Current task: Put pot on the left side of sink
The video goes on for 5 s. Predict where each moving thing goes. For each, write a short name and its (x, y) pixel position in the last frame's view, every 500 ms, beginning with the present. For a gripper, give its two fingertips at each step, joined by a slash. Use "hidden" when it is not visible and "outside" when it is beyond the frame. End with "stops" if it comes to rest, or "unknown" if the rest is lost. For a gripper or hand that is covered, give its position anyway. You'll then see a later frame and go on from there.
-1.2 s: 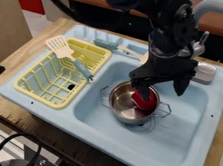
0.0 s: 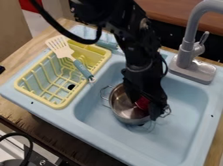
steel pot: (134, 103) (134, 103) (134, 103) (135, 103) (136, 101) (134, 97) (117, 78) (87, 66) (67, 62) (56, 62) (47, 63)
red toy fruit: (144, 99) hidden hidden hidden hidden (131, 89) (115, 71) (85, 59) (65, 55) (54, 56) (46, 57)
black robot gripper: (133, 103)/(154, 120) (138, 111)/(152, 124) (142, 119)/(150, 127) (148, 120)/(153, 126) (154, 118)/(160, 122) (156, 111)/(162, 114) (141, 87)/(146, 91) (108, 73)/(112, 77) (86, 69)/(90, 72) (72, 69)/(76, 73) (62, 71)/(65, 75)

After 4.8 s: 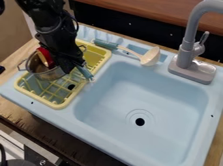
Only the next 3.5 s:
steel pot: (49, 63) (44, 64) (39, 64) (41, 70) (46, 74) (50, 76) (52, 77) (54, 77)
red toy fruit: (47, 57) (44, 58) (40, 59) hidden hidden hidden hidden (45, 78)
black robot gripper: (64, 70)/(68, 73) (58, 73)/(62, 76) (52, 75)/(56, 79) (52, 81)/(57, 86) (52, 84)/(60, 91) (58, 82)/(70, 90) (67, 78)/(86, 84) (76, 73)/(101, 78)

